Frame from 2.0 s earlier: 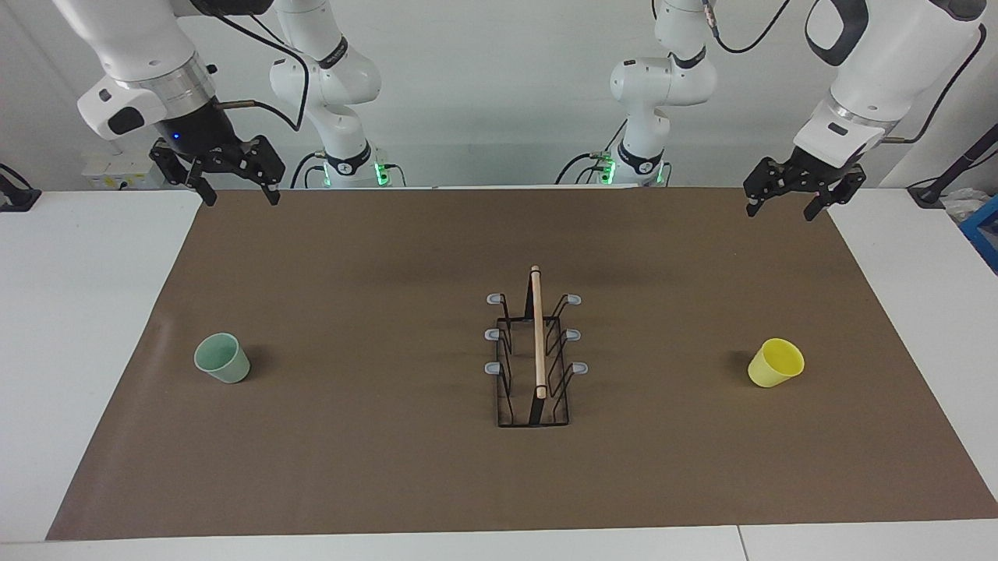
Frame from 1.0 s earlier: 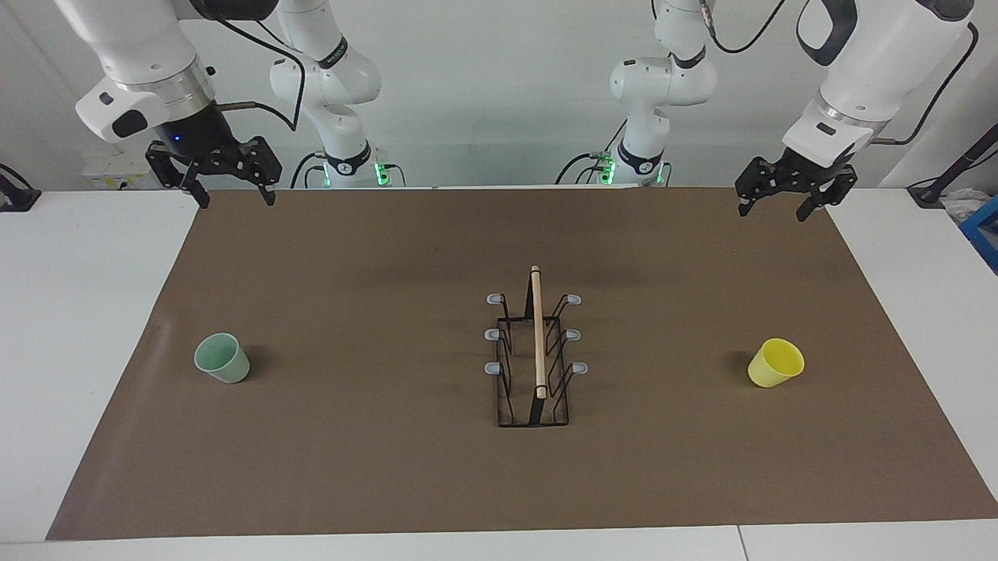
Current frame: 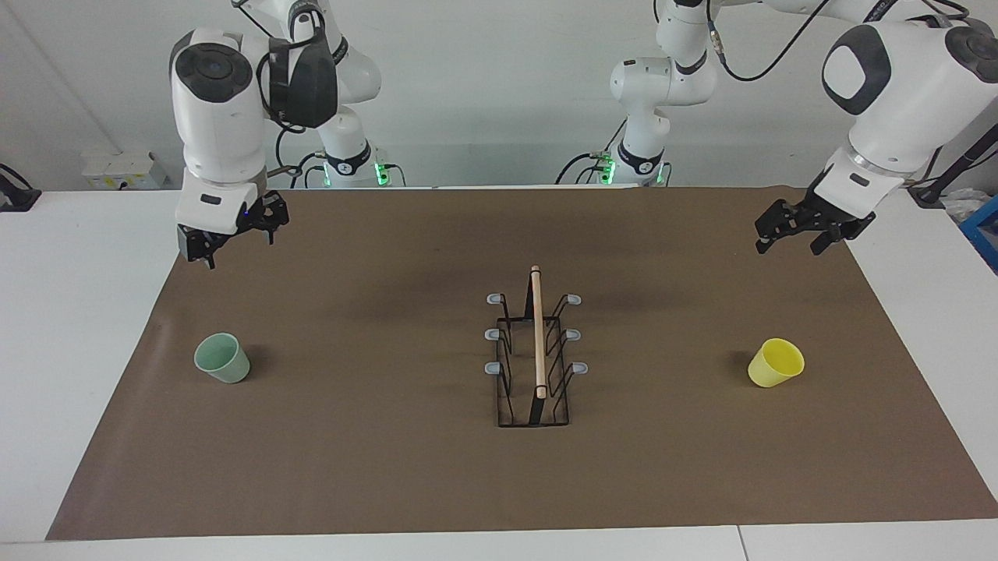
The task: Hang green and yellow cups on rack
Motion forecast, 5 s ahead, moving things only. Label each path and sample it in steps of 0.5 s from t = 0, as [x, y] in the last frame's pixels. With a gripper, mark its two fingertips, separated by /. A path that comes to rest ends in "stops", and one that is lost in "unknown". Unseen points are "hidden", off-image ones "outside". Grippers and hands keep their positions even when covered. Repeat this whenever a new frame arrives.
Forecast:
robot's left gripper: [763, 248]/[814, 249] [789, 292]/[825, 279] [800, 343]/[819, 314] [823, 384]/[822, 346] [846, 395]/[824, 356] [816, 395]/[786, 357] [795, 386]/[765, 348] [786, 382]/[756, 345] [782, 380]/[751, 344] [775, 383]/[745, 347] [764, 388]/[741, 361]
robot's right gripper: [211, 262]/[265, 241] [240, 301]/[273, 270] [225, 312]/[253, 278] [232, 328]/[244, 291] [252, 355]/[254, 318] [256, 370]/[256, 334] [242, 376]/[241, 342] [241, 375]/[237, 343] [224, 381]/[217, 349] [221, 381]/[214, 351] [218, 380]/[212, 357]

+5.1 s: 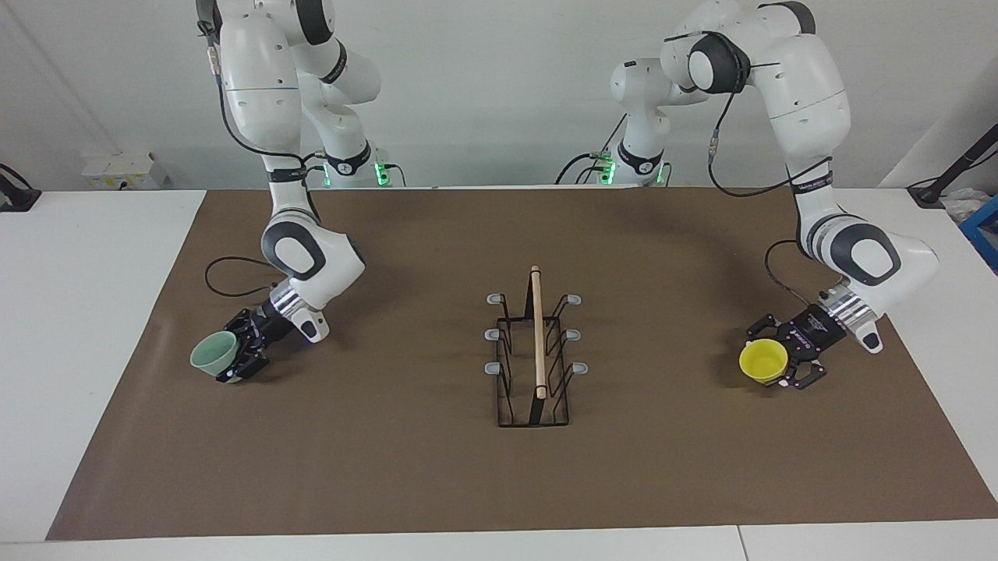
green cup: [218, 357] [239, 345] [279, 321] [311, 294] [338, 267] [358, 243] [362, 223] [371, 219] [400, 229] [444, 250] [469, 265]
yellow cup: [764, 362] [779, 363] [783, 354] [777, 343] [758, 338] [733, 347] [702, 342] [661, 317] [626, 297] [609, 295] [594, 300]
robot's left gripper: [766, 388]/[744, 363] [794, 400]/[767, 376] [812, 391]/[787, 367] [783, 374]/[770, 350] [759, 367]/[759, 345] [727, 374]/[736, 356] [695, 375]/[709, 363] [647, 334]/[667, 328] [609, 312]/[631, 311] [601, 310]/[624, 312] [584, 317]/[608, 321]
robot's right gripper: [218, 380]/[213, 358] [220, 374]/[224, 353] [252, 353]/[265, 332] [291, 311]/[316, 288] [330, 288]/[357, 264] [351, 274]/[376, 245] [364, 249]/[388, 217] [373, 246]/[396, 212] [407, 247]/[430, 213] [450, 271]/[472, 240] [474, 286]/[495, 257]

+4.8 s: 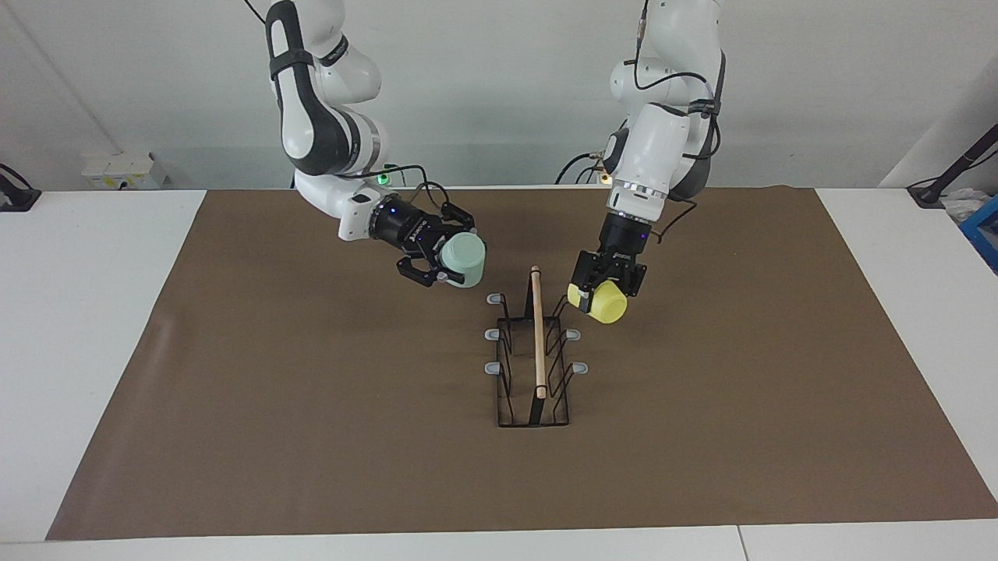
green cup: [462, 260] [480, 271] [494, 288] [497, 299] [499, 309] stops
yellow cup: [599, 298] [588, 302] [574, 296] [570, 305] [568, 313] stops
robot's left gripper: [585, 314]/[609, 317] [573, 318]/[597, 321] [560, 312]/[584, 316] [557, 312]/[581, 315] [543, 300]/[579, 303] [565, 291]/[604, 291] [638, 285]/[680, 288] [718, 282]/[767, 283] [753, 254]/[807, 260] [769, 222]/[827, 228] [745, 213]/[802, 219]
robot's right gripper: [466, 280]/[486, 250] [483, 291]/[503, 263] [498, 306]/[517, 280] [497, 311]/[516, 285] [490, 316]/[514, 283] [487, 318]/[512, 285] [484, 321]/[511, 289] [468, 314]/[500, 283] [414, 332]/[445, 304] [361, 346]/[382, 322] [319, 348]/[341, 317]

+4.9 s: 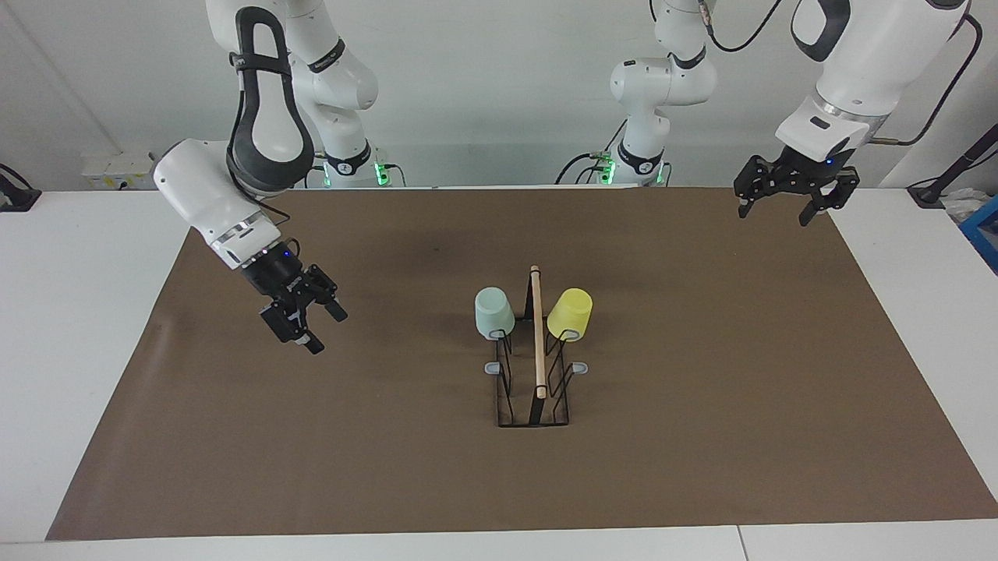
robot's right gripper: [321, 350]/[343, 320] [287, 327]/[317, 288] [276, 292]/[315, 256] [259, 245]/[308, 224] [226, 238]/[280, 225] [223, 212]/[278, 204] [238, 209]/[292, 201] [226, 206]/[279, 197] [228, 207]/[281, 199] [228, 211]/[282, 203] [241, 215]/[296, 205]

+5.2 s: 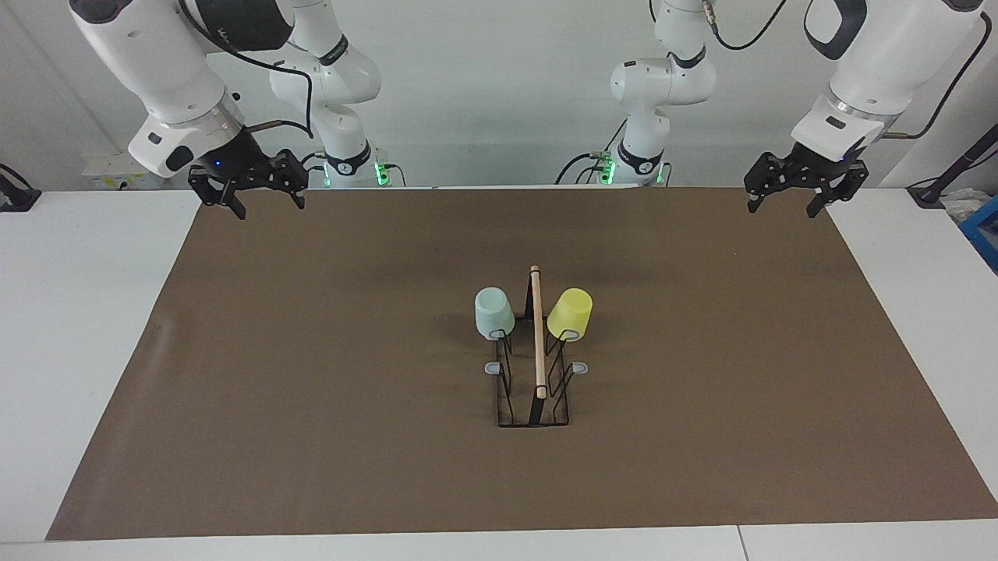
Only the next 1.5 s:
robot's right gripper: [245, 214]/[299, 205] [243, 216]/[297, 207] [230, 213]/[287, 205] [214, 228]/[273, 222]

